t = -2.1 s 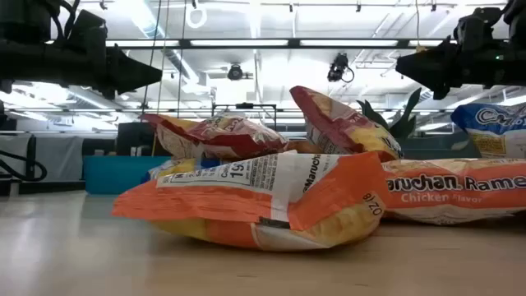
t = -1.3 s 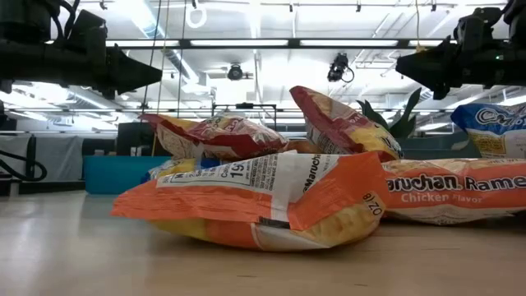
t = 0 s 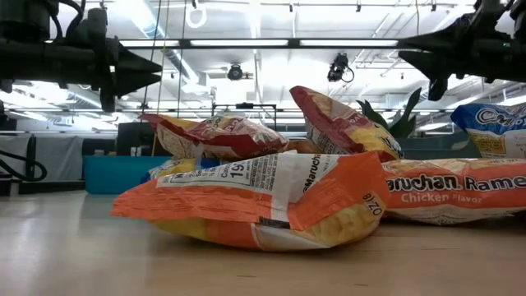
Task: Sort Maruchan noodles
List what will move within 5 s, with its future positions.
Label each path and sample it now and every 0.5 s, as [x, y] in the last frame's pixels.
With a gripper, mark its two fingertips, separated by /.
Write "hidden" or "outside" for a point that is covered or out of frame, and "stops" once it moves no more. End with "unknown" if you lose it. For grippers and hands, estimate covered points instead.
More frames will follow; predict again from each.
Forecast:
blue noodle packet: [498, 133] [498, 133] [498, 133] [498, 133] [498, 133] [478, 122] [445, 103] [412, 84] [409, 108] [413, 136] hidden
robot's right gripper: [403, 42]/[398, 53] [402, 51]/[397, 63] [422, 70]/[412, 83] [457, 60]/[429, 82] [469, 113]/[429, 132] [461, 117]/[455, 120] [424, 72]/[423, 72] [392, 38]/[392, 38] [407, 71]/[407, 71] [398, 121]/[397, 121] [383, 105]/[381, 108]

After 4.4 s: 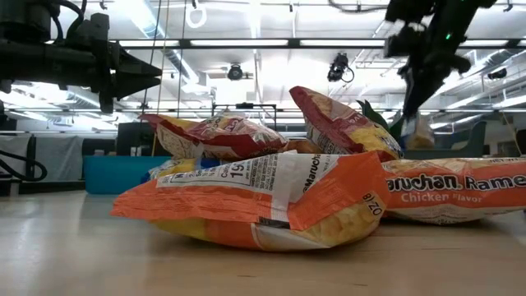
blue noodle packet: hidden hidden hidden hidden hidden hidden hidden [499, 144] [456, 116] [404, 111] hidden
robot's right gripper: [403, 115]/[403, 115] [383, 114]/[381, 115] [439, 96]/[426, 105] outside outside outside outside [512, 117]/[510, 117] [435, 72]/[434, 71] [397, 73]/[397, 72] [347, 103]/[347, 103]

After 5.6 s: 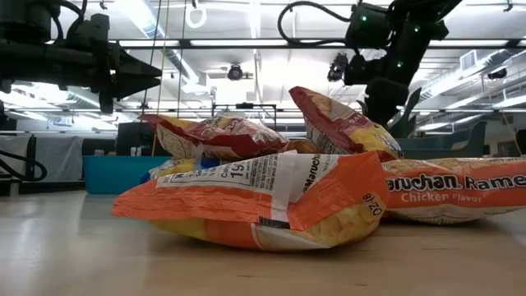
robot's left gripper: [160, 82]/[161, 74] [160, 82]/[161, 73] [160, 82]/[161, 73] [160, 82]/[161, 74] [160, 82]/[161, 73] [160, 82]/[161, 73] [160, 79]/[161, 70] [145, 22]/[135, 9] [159, 37]/[152, 24] [160, 65]/[152, 54] [160, 73]/[153, 61]
robot's right gripper: [363, 139]/[363, 139] [346, 120]/[349, 122] [345, 103]/[342, 110] [348, 46]/[338, 62] [372, 39]/[357, 60] [364, 47]/[351, 55] [339, 50]/[336, 50] [345, 85]/[343, 84] [346, 97]/[345, 95] [338, 80]/[334, 82] [338, 78]/[334, 80]

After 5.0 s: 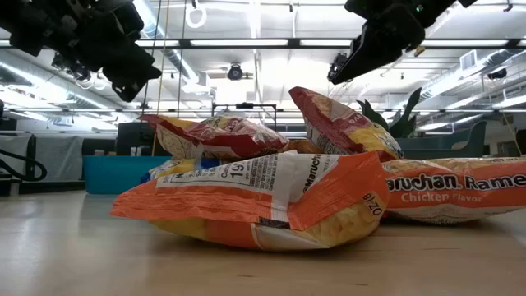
robot's left gripper: [160, 73]/[153, 61] [161, 75]/[155, 65] [166, 67]/[161, 55] [173, 62]/[164, 45] [170, 73]/[160, 59] [171, 72]/[160, 59] [174, 73]/[164, 61] [159, 109]/[150, 97] [157, 103]/[141, 99] [147, 92]/[124, 103] [163, 131]/[144, 147]
robot's right gripper: [338, 78]/[334, 80] [348, 74]/[341, 77] stops

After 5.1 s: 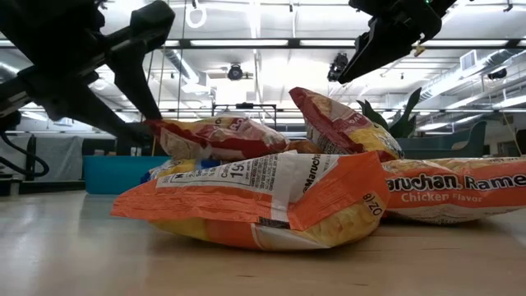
dark red noodle packet: [219, 140] [219, 139] [221, 139] [222, 126] [221, 95] [228, 91] [248, 113] [246, 136] [228, 149] stops
robot's left gripper: [166, 130]/[146, 145] [180, 107]/[164, 123] [182, 122]/[170, 132] [173, 116]/[172, 117] [209, 47]/[209, 48] [237, 49]/[237, 49] [238, 96]/[239, 96] [253, 110]/[253, 111] [211, 147]/[210, 148] [216, 131]/[214, 136] [191, 122]/[186, 124]

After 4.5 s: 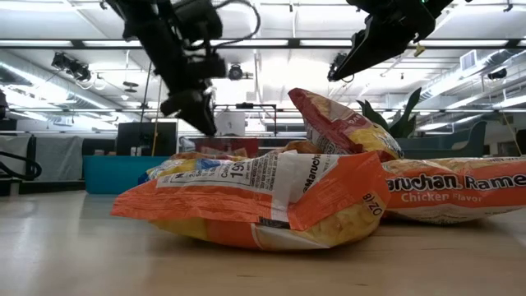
robot's left gripper: [216, 131]/[214, 136] [191, 122]/[186, 124] [139, 121]/[128, 122] [135, 115]/[121, 114] [144, 111]/[132, 109] [165, 104]/[150, 100] [175, 99]/[158, 96] [179, 96]/[162, 92] [199, 70]/[180, 65] [220, 44]/[202, 38] [226, 77]/[207, 75]

